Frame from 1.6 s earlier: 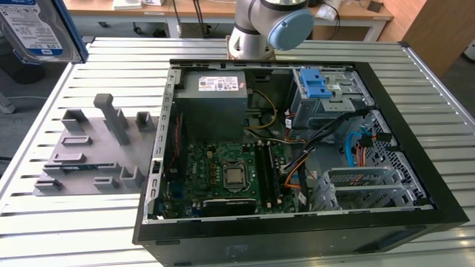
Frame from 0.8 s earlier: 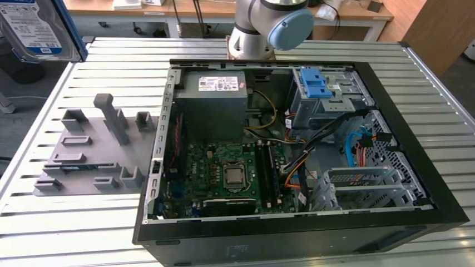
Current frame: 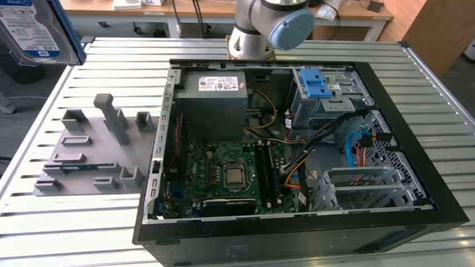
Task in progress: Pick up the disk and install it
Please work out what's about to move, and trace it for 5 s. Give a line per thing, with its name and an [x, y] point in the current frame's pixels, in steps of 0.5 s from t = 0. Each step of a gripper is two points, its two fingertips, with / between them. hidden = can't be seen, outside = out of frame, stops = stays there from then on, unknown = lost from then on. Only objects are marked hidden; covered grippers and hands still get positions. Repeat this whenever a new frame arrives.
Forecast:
hard disk in blue caddy: [30, 20] [32, 22] [34, 23] [36, 25] [39, 27] [42, 28] [45, 29] [50, 30] [53, 32] [56, 34] [60, 35]
gripper: outside outside outside outside [6, 1]/outside [7, 2]/outside [11, 4]/[1, 13] [16, 5]/[6, 15] [18, 7]/[8, 16] [20, 9]/[10, 19] [22, 10]/[13, 20]

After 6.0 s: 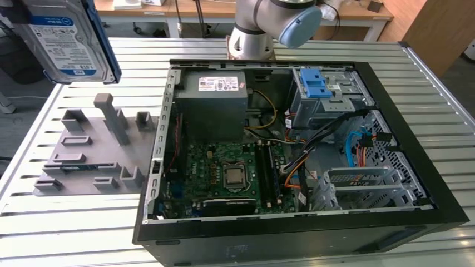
hard disk in blue caddy: [68, 38] [71, 39] [74, 41] [77, 43] [79, 45] [82, 47] [84, 49] [88, 50] [92, 52] [97, 53] [103, 53]
gripper: [33, 12]/[23, 22] [37, 13]/[28, 24] [40, 15]/[31, 26] [42, 17]/[33, 28] [44, 19]/[35, 30] [46, 20]/[37, 32] [48, 22]/[40, 34] [52, 24]/[43, 36] [55, 25]/[47, 38] [60, 27]/[52, 39] [67, 28]/[59, 41]

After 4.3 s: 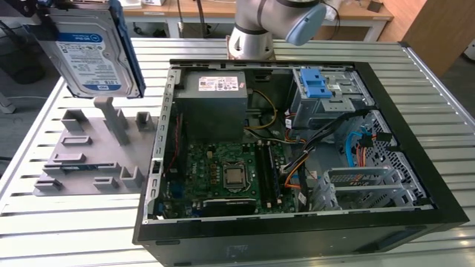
hard disk in blue caddy: [94, 53] [100, 53] [106, 54] [112, 54] [119, 55] [126, 56] [134, 57] [144, 57] [154, 57] [164, 56] [172, 56]
gripper: [58, 26]/[50, 39] [64, 28]/[56, 40] [72, 29]/[64, 41] [77, 29]/[70, 41] [82, 29]/[76, 42] [90, 30]/[84, 43] [99, 32]/[94, 45] [111, 32]/[106, 45] [121, 33]/[116, 45] [130, 33]/[127, 45] [140, 33]/[137, 46]

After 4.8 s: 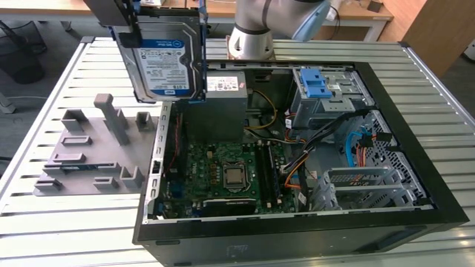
hard disk in blue caddy: [169, 56] [177, 56] [185, 56] [193, 56] [201, 56] [208, 56] [216, 56] [225, 56] [233, 56] [241, 56] [249, 56]
gripper: [136, 33]/[133, 45] [146, 33]/[143, 46] [154, 33]/[152, 46] [164, 33]/[161, 46] [173, 33]/[171, 46] [181, 33]/[180, 46] [190, 34]/[189, 46] [198, 34]/[197, 46] [206, 34]/[206, 46] [216, 34]/[216, 46] [225, 34]/[226, 46]

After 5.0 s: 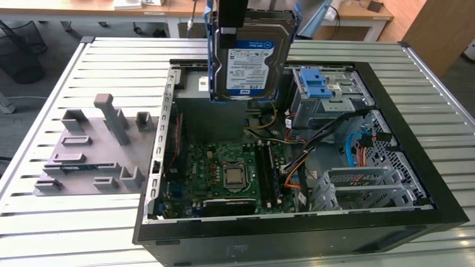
hard disk in blue caddy: [249, 56] [258, 57] [262, 57] [264, 57] [265, 57] [266, 57] [267, 58] [268, 65] [272, 70] [277, 72] [279, 74]
gripper: [225, 34]/[226, 46] [234, 34]/[236, 46] [238, 34]/[240, 46] [240, 34]/[241, 46] [240, 34]/[242, 46] [241, 34]/[243, 46] [242, 35]/[244, 48] [243, 43]/[244, 56] [244, 47]/[246, 60] [251, 48]/[253, 62] [253, 51]/[255, 65]

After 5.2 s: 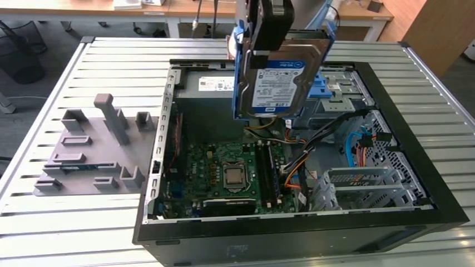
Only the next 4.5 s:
hard disk in blue caddy: [280, 76] [281, 78] [282, 82] [284, 85] [285, 88] [285, 89] [288, 90] [294, 92] [299, 95] [305, 97]
gripper: [253, 52]/[256, 66] [254, 55]/[256, 69] [255, 58]/[257, 72] [256, 62]/[258, 76] [257, 64]/[259, 79] [257, 64]/[259, 79] [258, 67]/[260, 82] [258, 71]/[261, 86] [265, 73]/[268, 89] [277, 74]/[280, 89]

